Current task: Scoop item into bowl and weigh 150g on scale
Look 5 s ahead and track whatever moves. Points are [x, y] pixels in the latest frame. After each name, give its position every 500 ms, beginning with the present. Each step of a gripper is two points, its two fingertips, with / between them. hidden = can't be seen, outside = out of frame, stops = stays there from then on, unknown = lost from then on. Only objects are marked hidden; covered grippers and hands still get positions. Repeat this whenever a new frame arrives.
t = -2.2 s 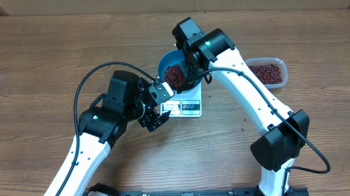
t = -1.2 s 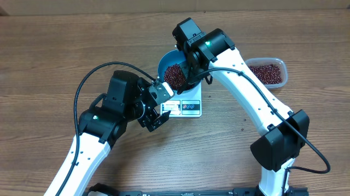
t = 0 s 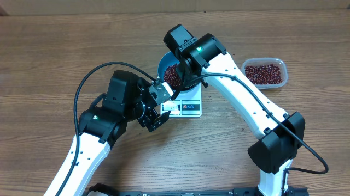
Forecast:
robot's right gripper: [197, 74]/[197, 74] [208, 74]/[208, 74] [254, 64]/[254, 64] [275, 65]/[275, 65] [269, 69]/[269, 69] [263, 74]/[263, 74] [261, 80]/[261, 80] [260, 86]/[260, 86] [254, 82]/[254, 82] [250, 81]/[250, 81] [245, 80]/[245, 80]

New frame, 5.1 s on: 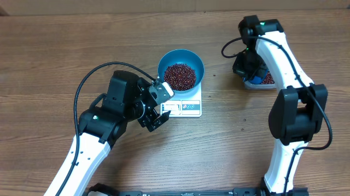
blue measuring scoop: [256, 75] [255, 75] [257, 75] [257, 74] [259, 74] [261, 72] [265, 72] [266, 69] [263, 62] [253, 53] [232, 40]
robot's right gripper: [246, 80]/[246, 80] [246, 78]/[246, 78] [249, 75]/[249, 75] [252, 75]/[252, 75] [255, 75]/[255, 75] [261, 74]/[261, 74] [266, 76]/[266, 76] [270, 74]/[270, 74] [265, 69]/[265, 69] [267, 59]/[267, 59] [232, 51]/[232, 51]

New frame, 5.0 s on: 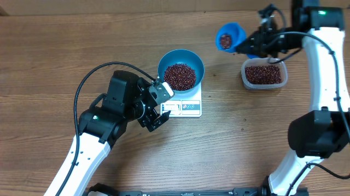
blue measuring scoop: [234, 39] [215, 45] [207, 49] [199, 54] hidden hidden hidden hidden hidden hidden hidden
robot's right gripper: [234, 51]/[234, 51] [214, 58]/[214, 58] [204, 65]/[204, 65] [196, 70]/[196, 70] [196, 71]/[197, 71] stops

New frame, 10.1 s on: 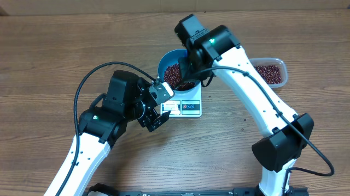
blue measuring scoop: [192, 60] [190, 61] [188, 62] [186, 63] hidden hidden hidden hidden hidden hidden hidden

